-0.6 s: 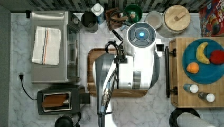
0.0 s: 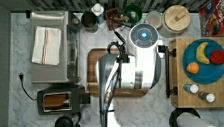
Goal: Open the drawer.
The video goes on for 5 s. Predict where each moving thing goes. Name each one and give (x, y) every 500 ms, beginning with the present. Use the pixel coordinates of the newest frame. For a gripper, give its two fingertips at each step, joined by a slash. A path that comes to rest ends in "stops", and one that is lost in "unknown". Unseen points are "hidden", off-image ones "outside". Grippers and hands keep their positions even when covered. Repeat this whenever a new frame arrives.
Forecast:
gripper: (142, 66)/(129, 54) (145, 61)/(130, 54) (155, 58)/(138, 58) (166, 63)/(150, 64) (184, 67)/(167, 67) (186, 70)/(170, 70) (181, 68)/(165, 68) (179, 65)/(163, 65) (179, 58)/(163, 59) (174, 67)/(159, 67) (174, 71)/(159, 71)

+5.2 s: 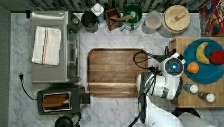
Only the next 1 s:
wooden drawer with black handle: (172, 72) (169, 72) (166, 73)
gripper: (174, 71)/(159, 71) (173, 72)/(159, 68) (164, 69)/(151, 65)

